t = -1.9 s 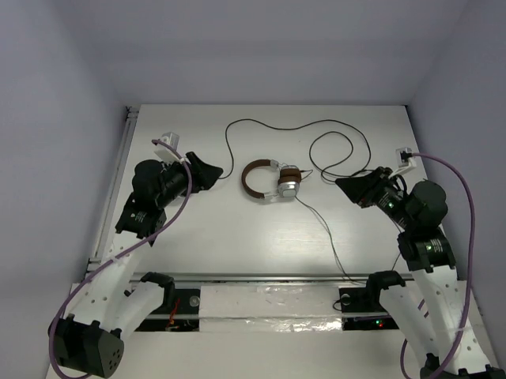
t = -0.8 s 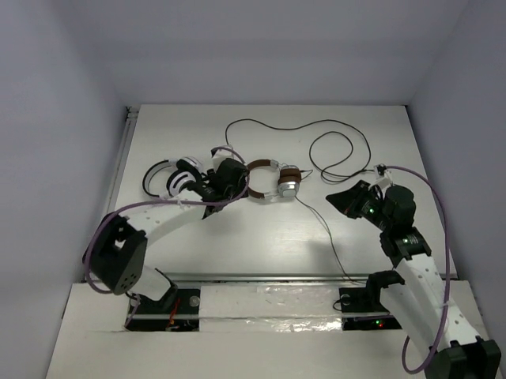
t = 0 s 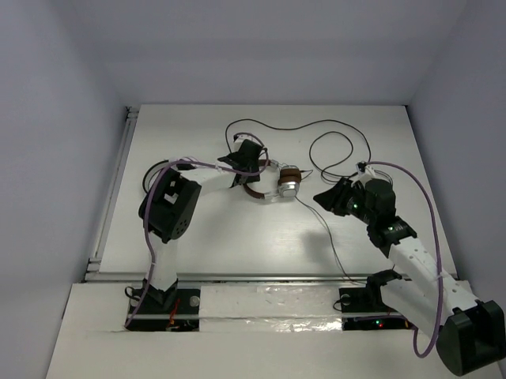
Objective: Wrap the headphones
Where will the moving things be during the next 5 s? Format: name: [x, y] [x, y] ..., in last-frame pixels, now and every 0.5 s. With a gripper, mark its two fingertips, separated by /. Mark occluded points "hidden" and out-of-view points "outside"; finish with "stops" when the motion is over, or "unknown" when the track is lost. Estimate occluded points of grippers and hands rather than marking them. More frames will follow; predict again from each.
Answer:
brown and silver headphones: [271, 179] [273, 179] [262, 148] [251, 135] [250, 126] [255, 129] [256, 146] [244, 138] [266, 176] [265, 197] [271, 223]
thin black headphone cable: [336, 251] [337, 251] [337, 221] [328, 211] [323, 204] [316, 202] [299, 197] [277, 221] [289, 224] [297, 224] [305, 226]
robot's left gripper: [243, 177]/[252, 176] [245, 178]/[245, 178] [232, 145]/[232, 145] [218, 138]/[218, 138] [216, 119]/[216, 119] [221, 112]/[221, 112] [226, 145]/[226, 145] [213, 144]/[213, 144] [232, 172]/[232, 172] [238, 182]/[238, 182] [247, 200]/[247, 200]
robot's right gripper: [314, 196]/[319, 197] [316, 197]/[318, 197] [307, 193]/[322, 197] [308, 192]/[322, 195] [311, 193]/[325, 199] [310, 196]/[315, 199] [287, 196]/[287, 196] [262, 235]/[262, 235] [269, 224]/[269, 224] [287, 206]/[287, 206] [307, 189]/[307, 189]

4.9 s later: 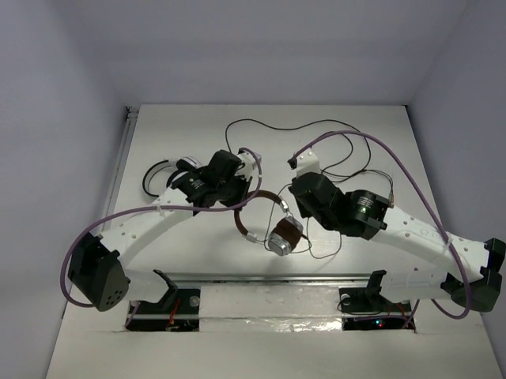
brown and silver headphones: [270, 223] [274, 220] [272, 204] [273, 186] [272, 169] [273, 162] [273, 157] [272, 156] [269, 155] [260, 149] [260, 182]
thin black headphone cable: [304, 225] [308, 229] [303, 222] [299, 210] [294, 197] [293, 191] [293, 188] [291, 188] [286, 188] [269, 187] [271, 206]
robot's left gripper: [245, 202]/[245, 202] [252, 195]/[252, 195] [249, 180]/[249, 180] [252, 167]/[252, 167] [245, 151]/[245, 151] [246, 143]/[246, 143] [245, 141]/[245, 141] [242, 142]/[242, 142] [243, 141]/[243, 141] [226, 147]/[226, 147] [227, 188]/[227, 188]
robot's right gripper: [303, 193]/[303, 193] [315, 195]/[315, 195] [305, 199]/[308, 199] [285, 208]/[295, 207] [282, 224]/[291, 224] [278, 226]/[288, 226] [281, 222]/[284, 222] [278, 219]/[297, 219] [277, 225]/[279, 225] [249, 256]/[249, 256] [259, 258]/[259, 258]

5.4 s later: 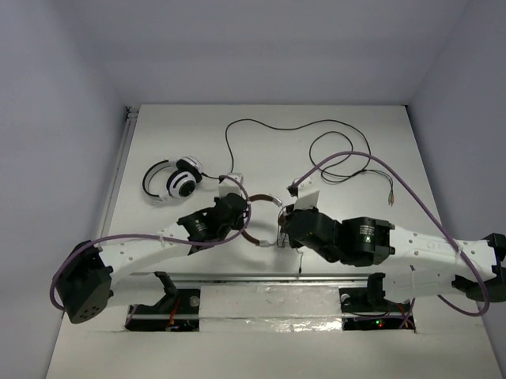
brown and silver headphones: [270, 222] [275, 238] [288, 243] [287, 231] [290, 221] [294, 208] [291, 183] [285, 159] [284, 181] [288, 208] [293, 221]
thin black headphone cable: [290, 232] [296, 242] [305, 249] [303, 236] [303, 228] [305, 217] [304, 196] [298, 180] [296, 196] [303, 211] [309, 225]
robot's left gripper: [240, 211]/[240, 211] [248, 226]/[248, 226] [262, 226]/[262, 226] [262, 215]/[262, 215] [267, 192]/[267, 192] [268, 183]/[268, 183] [267, 171]/[267, 171] [256, 145]/[256, 145] [248, 167]/[248, 167] [256, 199]/[256, 199] [264, 213]/[264, 213]
robot's right gripper: [285, 222]/[285, 222] [302, 206]/[302, 206] [311, 200]/[311, 200] [308, 199]/[313, 199] [292, 204]/[303, 202] [288, 209]/[300, 206] [284, 214]/[284, 214] [277, 227]/[277, 227] [254, 230]/[254, 230] [270, 198]/[274, 200] [284, 178]/[292, 182]

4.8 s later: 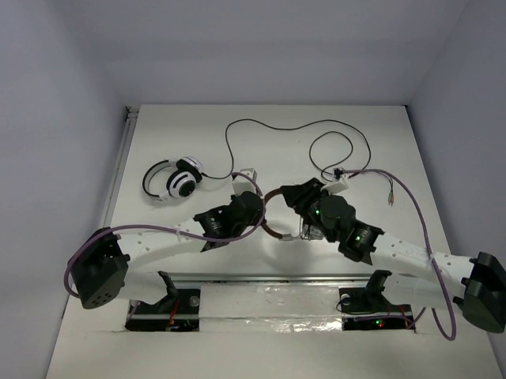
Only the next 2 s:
brown and silver headphones: [293, 216] [295, 228] [289, 217] [295, 209] [296, 207]
thin black headphone cable: [308, 220] [311, 231] [307, 220] [312, 212] [313, 211]
robot's left gripper: [262, 207]/[263, 207] [264, 218]/[264, 218] [258, 210]/[258, 210] [266, 195]/[272, 195] [241, 162]/[268, 161]
robot's right gripper: [284, 185]/[290, 188] [287, 170]/[297, 175] [308, 144]/[330, 155] [325, 163]/[348, 172] [361, 167]/[378, 174]

